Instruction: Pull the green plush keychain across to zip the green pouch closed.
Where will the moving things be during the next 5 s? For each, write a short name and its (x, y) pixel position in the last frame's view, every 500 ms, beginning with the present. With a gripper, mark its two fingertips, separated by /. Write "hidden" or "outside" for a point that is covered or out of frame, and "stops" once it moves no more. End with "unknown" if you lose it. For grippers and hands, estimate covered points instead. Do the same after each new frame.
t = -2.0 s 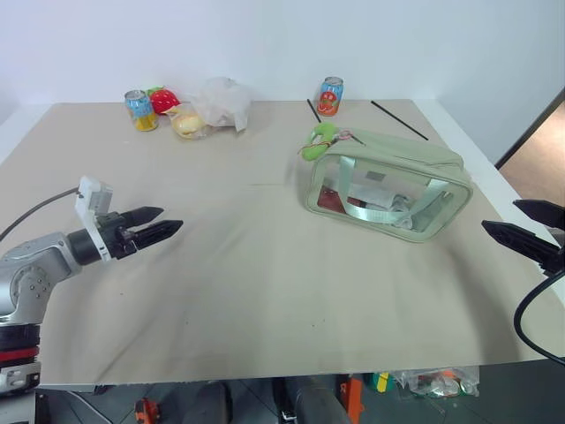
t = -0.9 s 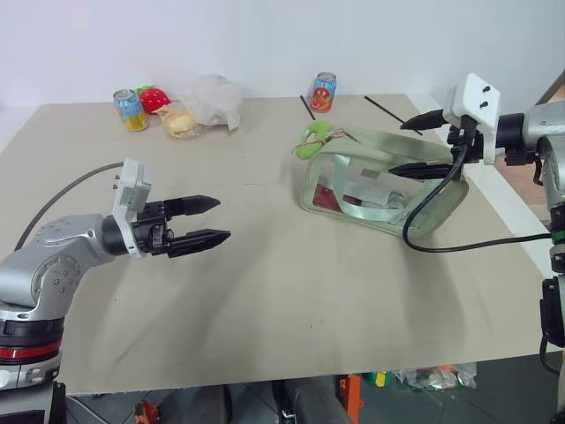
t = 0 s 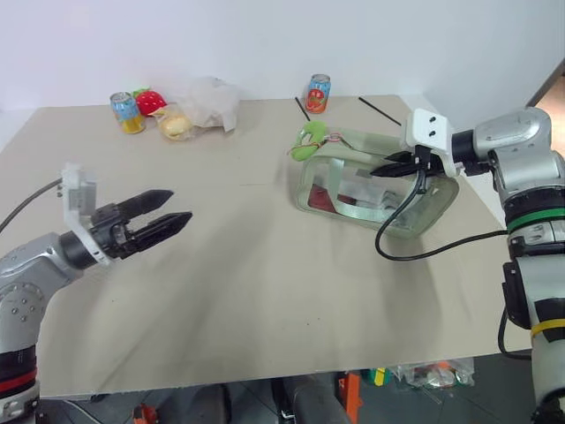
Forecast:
green zip pouch with clear window: (377, 182) (373, 182) (336, 181) (299, 192) (262, 203) (273, 205) (260, 217) (245, 228) stops
green plush keychain: (310, 141) (305, 141) (265, 145) (223, 163) (182, 180) (194, 172) (179, 185) (156, 206) stops
left gripper: (174, 192)/(193, 214) (165, 208)/(185, 226) (158, 215)/(173, 241) (137, 220)/(154, 247) (117, 226)/(135, 253) (149, 221)/(164, 245) (155, 223)/(168, 246) (146, 224)/(160, 249) (141, 225)/(153, 257) (151, 210)/(162, 250) (170, 198)/(180, 238)
right gripper: (383, 158)/(370, 173) (379, 156)/(365, 171) (341, 154)/(329, 171) (301, 161)/(293, 178) (262, 169)/(256, 185) (272, 177)/(265, 193) (257, 188)/(253, 210) (248, 196)/(252, 228) (341, 173)/(338, 212) (348, 193)/(342, 230) (320, 199)/(313, 227)

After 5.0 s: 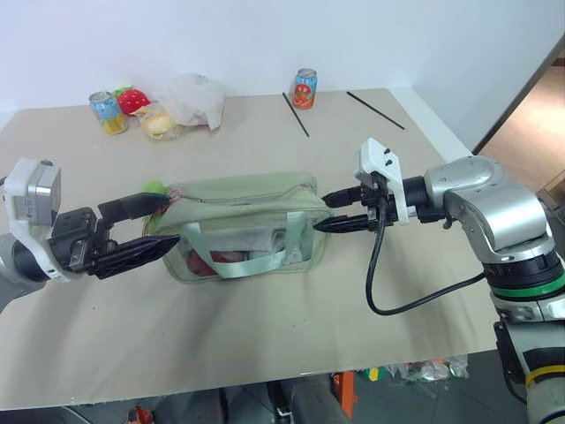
green plush keychain: (154, 206) (153, 208) (161, 201) (160, 205) (162, 202) (185, 178) (221, 175) (222, 180) stops
left gripper: (170, 198)/(180, 238) (119, 172)/(121, 177) (152, 188)/(155, 193) (139, 208)/(143, 225) (164, 203)/(165, 210) (189, 182)/(191, 188) (212, 174)/(214, 179) (186, 189)/(190, 197) (162, 243)/(169, 257) (149, 225)/(154, 237) (154, 236)/(160, 248)
right gripper: (320, 199)/(313, 227) (320, 208)/(313, 217) stops

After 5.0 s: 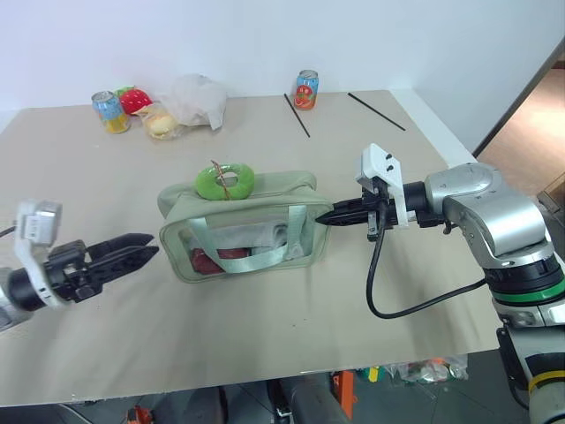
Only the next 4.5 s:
green zip pouch with clear window: (245, 226) (246, 227) (249, 226) (251, 227) (257, 227) (258, 227) (260, 226) (267, 226) (267, 227) (261, 224)
green plush keychain: (225, 182) (228, 183) (233, 184) (237, 186) (244, 185) (246, 183) (260, 158) (346, 141) (380, 198) hidden
left gripper: (154, 236)/(160, 248) (182, 222)/(185, 224) (185, 221)/(188, 223) (188, 222)/(191, 224) (193, 222)/(196, 224) (194, 222)/(196, 224) (196, 223)/(198, 225) (202, 226)/(204, 228) (199, 226)/(202, 229) (192, 219)/(195, 223)
right gripper: (321, 211)/(315, 220) (323, 211)/(317, 220) (328, 200)/(318, 216) (342, 111)/(329, 148) (252, 134)/(245, 176) (249, 163)/(245, 172) (266, 139)/(263, 145) (354, 125)/(351, 132) (370, 194)/(368, 202) (350, 201)/(346, 214)

